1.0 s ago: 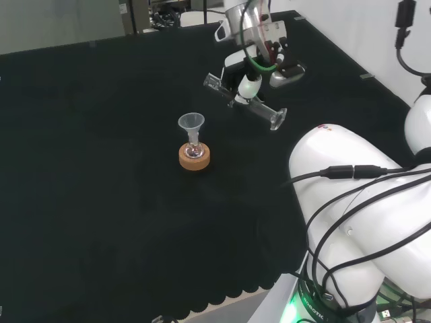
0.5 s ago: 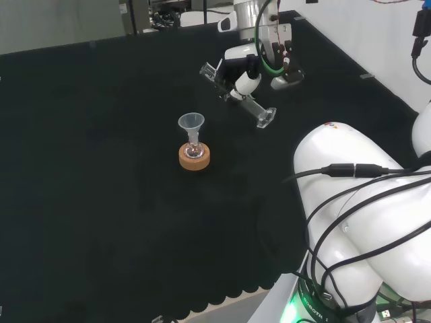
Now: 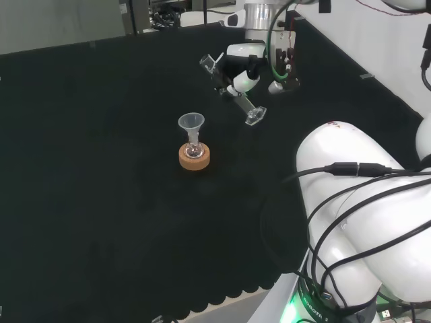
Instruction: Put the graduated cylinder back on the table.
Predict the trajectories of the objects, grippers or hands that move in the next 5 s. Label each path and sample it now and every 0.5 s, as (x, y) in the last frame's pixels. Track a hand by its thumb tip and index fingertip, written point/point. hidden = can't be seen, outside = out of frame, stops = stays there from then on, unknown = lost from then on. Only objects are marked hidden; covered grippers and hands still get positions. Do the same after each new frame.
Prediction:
clear glass graduated cylinder: (232, 89) (231, 86) (233, 87) (231, 90) (230, 93) (230, 96) (230, 98) stops
white and black robot hand: (218, 91)/(215, 75) (220, 90)/(216, 73) (222, 91)/(218, 75) (222, 94)/(219, 79) (221, 96)/(219, 82) (220, 99)/(218, 85) (220, 102)/(219, 88) (221, 103)/(220, 90) (223, 103)/(221, 90) (224, 102)/(220, 90) (224, 100)/(220, 85)

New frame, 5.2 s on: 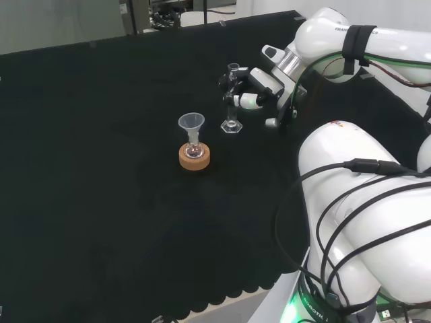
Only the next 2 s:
white and black robot hand: (225, 98)/(220, 83) (228, 94)/(225, 70) (231, 87)/(230, 56) (238, 68)/(237, 34) (241, 50)/(240, 13)

